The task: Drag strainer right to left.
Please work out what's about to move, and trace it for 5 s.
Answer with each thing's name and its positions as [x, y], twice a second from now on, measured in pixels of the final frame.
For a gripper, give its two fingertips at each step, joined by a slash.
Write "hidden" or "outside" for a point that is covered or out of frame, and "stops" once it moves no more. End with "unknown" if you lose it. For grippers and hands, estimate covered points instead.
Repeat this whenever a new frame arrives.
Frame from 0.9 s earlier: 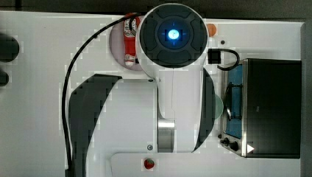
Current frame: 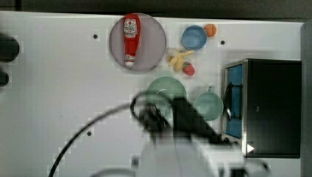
green oval strainer: [168, 108] [168, 108] [168, 108] [168, 108] [162, 109] [147, 110] [127, 110] [108, 110] [94, 111] [83, 113] [71, 108]
gripper: [182, 147]/[156, 116] [167, 115]/[156, 94] [165, 117]/[162, 96] [155, 115]/[153, 95] [148, 121]/[146, 102] [131, 120]/[130, 100] [109, 120]/[109, 100] [92, 119]/[92, 100] [78, 123]/[78, 103] [68, 124]/[69, 104] [59, 118]/[61, 98]

